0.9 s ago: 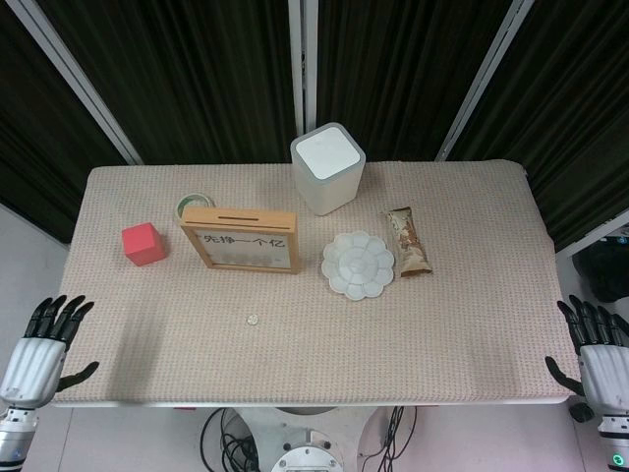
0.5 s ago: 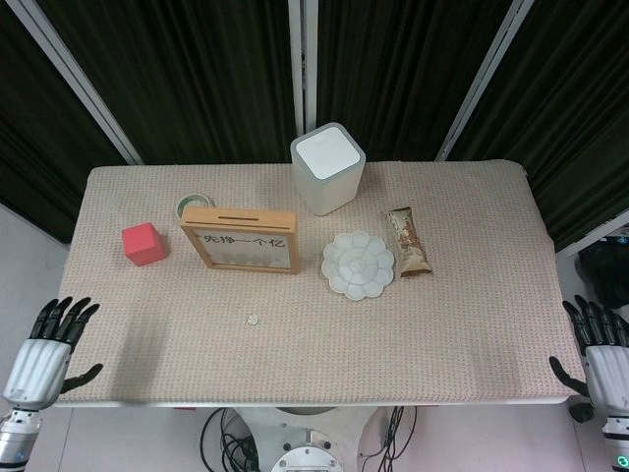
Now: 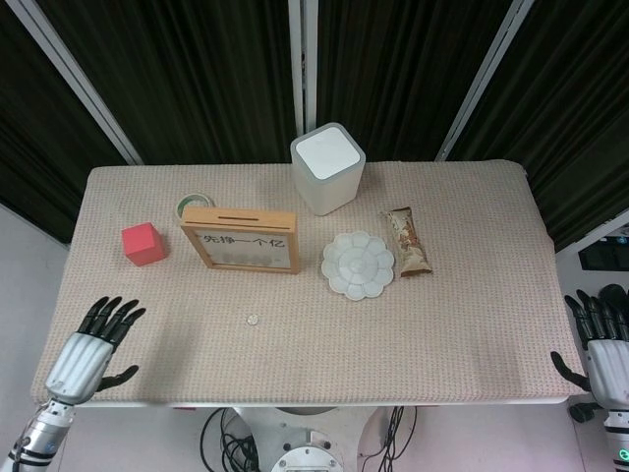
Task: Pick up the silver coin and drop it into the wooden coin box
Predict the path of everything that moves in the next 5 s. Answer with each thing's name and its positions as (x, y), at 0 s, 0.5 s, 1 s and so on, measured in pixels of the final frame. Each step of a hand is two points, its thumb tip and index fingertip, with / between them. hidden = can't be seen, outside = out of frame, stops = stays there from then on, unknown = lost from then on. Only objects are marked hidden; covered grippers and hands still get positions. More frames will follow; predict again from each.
left robot hand: (137, 368)/(144, 310) (200, 355)/(214, 315) (229, 342)/(238, 316) (239, 337)/(246, 315) (246, 333)/(252, 315) (248, 330)/(253, 317) (248, 327)/(253, 318) (249, 323)/(254, 316) (252, 323)/(255, 316) stops
right robot hand: (552, 353)/(566, 297) (556, 354)/(571, 298) (559, 354)/(573, 298) (561, 355)/(576, 299) (563, 355)/(578, 299) (564, 355)/(579, 299) (565, 355)/(580, 299) (566, 356)/(583, 300) stops

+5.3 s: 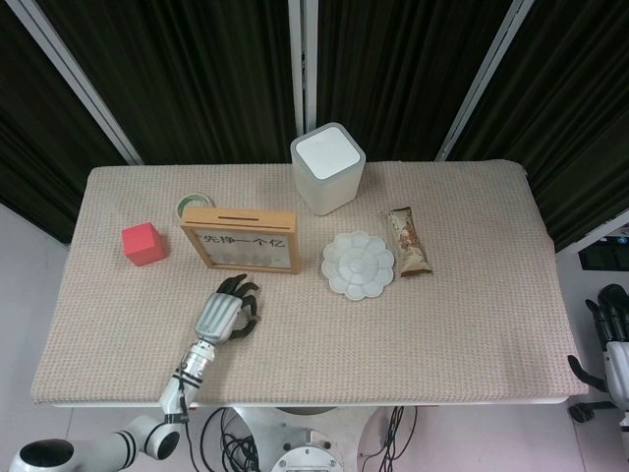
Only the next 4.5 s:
silver coin: (255, 318) (255, 318) (250, 324) (203, 315) (177, 266) (225, 229) (241, 218) (235, 220) (234, 219) hidden
left robot hand: (255, 321)/(255, 315) (255, 320)/(254, 315) (250, 327)/(249, 321) (203, 318)/(200, 313) (178, 268)/(175, 264) (226, 231)/(223, 226) (242, 221)/(240, 216) (236, 223)/(234, 217) (235, 222)/(234, 216) (237, 220)/(243, 200)

